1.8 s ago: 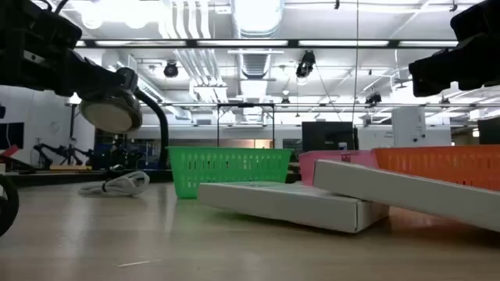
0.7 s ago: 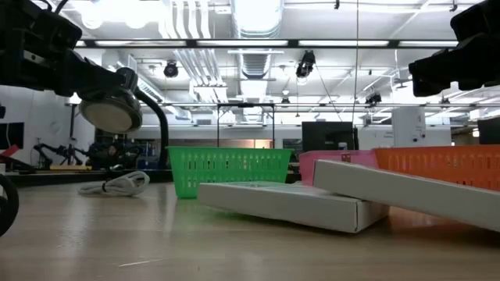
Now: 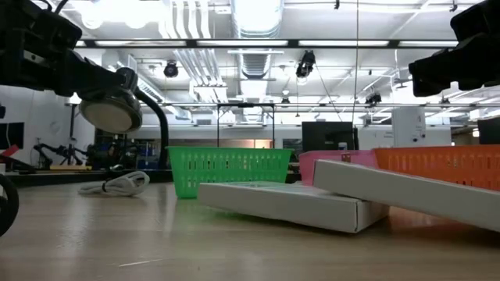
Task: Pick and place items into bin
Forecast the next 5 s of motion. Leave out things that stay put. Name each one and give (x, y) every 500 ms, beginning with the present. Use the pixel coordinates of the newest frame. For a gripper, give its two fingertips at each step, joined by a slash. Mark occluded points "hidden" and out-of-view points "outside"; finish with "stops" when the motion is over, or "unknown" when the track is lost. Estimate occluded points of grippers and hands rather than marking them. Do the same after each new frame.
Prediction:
robot's left gripper: (124, 90)/(124, 90) (124, 90)/(124, 90) (124, 90)/(124, 90) (124, 90)/(124, 90) (124, 90)/(124, 90) (124, 90)/(124, 90) (124, 90)/(124, 90) (124, 90)/(124, 90) (124, 90)/(124, 90) (126, 82)/(126, 82) (129, 47)/(129, 47)
robot's right gripper: (413, 67)/(409, 68) (413, 67)/(409, 68) (413, 67)/(409, 68) (413, 67)/(409, 68) (413, 67)/(409, 68) (413, 67)/(409, 68) (413, 66)/(409, 68) (413, 66)/(409, 68) (413, 67)/(409, 68) (413, 60)/(408, 62) (414, 10)/(410, 12)

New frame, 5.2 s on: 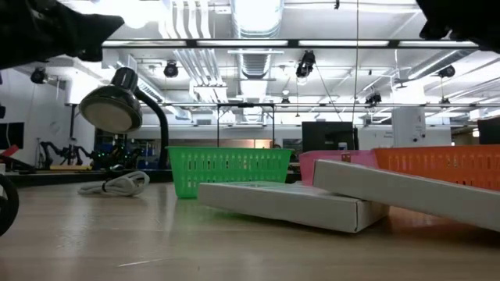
robot's left gripper: (128, 30)/(128, 30) (129, 10)/(129, 10) (142, 25)/(142, 25) (141, 17)/(141, 17) (147, 18)/(147, 18) (159, 8)/(162, 8) (179, 38)/(181, 34) (183, 60)/(185, 60) (178, 59)/(180, 57) stops
robot's right gripper: outside outside outside (393, 20)/(394, 20) (357, 12)/(359, 13) (327, 17)/(331, 17) (313, 42)/(315, 40) (308, 47)/(309, 47) (309, 68)/(305, 70) (329, 111)/(317, 113) (334, 127)/(322, 133)

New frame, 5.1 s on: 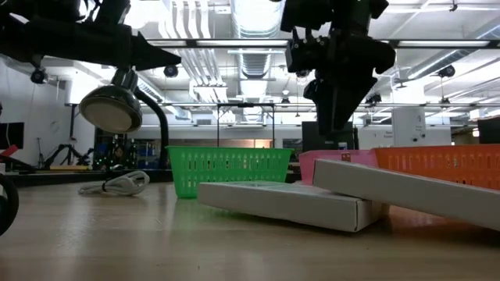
small black box: hidden hidden hidden hidden hidden hidden hidden hidden (348, 125) (369, 91) (399, 108)
robot's right gripper: (335, 131)/(324, 136) (348, 158)/(332, 161) (347, 163)/(330, 163) (347, 170)/(330, 169) (351, 177)/(334, 175) (349, 177)/(336, 176) (347, 177)/(336, 175) (336, 155)/(326, 155) (350, 117)/(342, 120) (369, 81)/(363, 88) (401, 102)/(393, 106)

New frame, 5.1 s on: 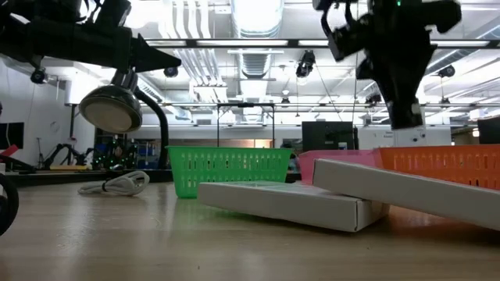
small black box: (405, 114) (407, 143) (407, 154) (406, 161) (405, 165) stops
robot's right gripper: (405, 112)/(397, 115) (403, 139)/(398, 141) (406, 155)/(402, 156) (401, 162)/(398, 162) (397, 160)/(394, 161) (396, 156)/(392, 157) (352, 131)/(350, 131) (299, 113)/(297, 112) (288, 74)/(286, 74) (290, 45)/(286, 47) (292, 52)/(287, 52)

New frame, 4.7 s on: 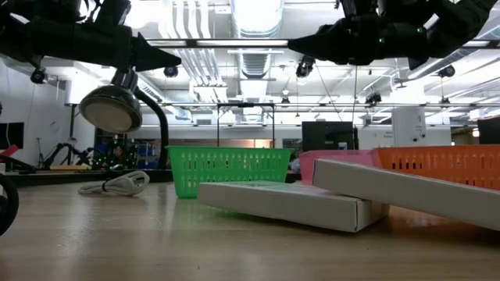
robot's left gripper: (178, 62)/(181, 62) (183, 49)/(182, 43) (173, 29)/(161, 12) (158, 58)/(148, 36) (123, 88)/(121, 64) (73, 100)/(79, 76) (16, 117)/(18, 105) (15, 125)/(11, 116) outside outside outside
robot's right gripper: (290, 45)/(286, 45) (292, 53)/(287, 51) (292, 53)/(288, 52) (292, 52)/(288, 54) (292, 53)/(288, 54) (292, 54)/(288, 54) (292, 54)/(288, 55) (293, 58)/(288, 58) stops

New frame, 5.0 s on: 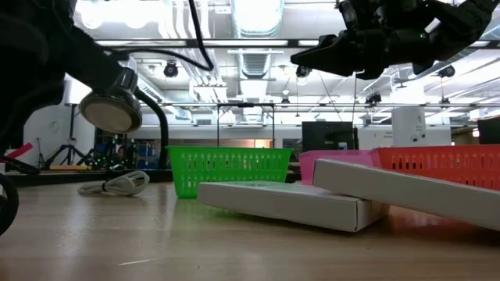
robot's left gripper: outside outside outside outside outside outside outside outside outside (70, 111)/(59, 108) (170, 59)/(164, 62)

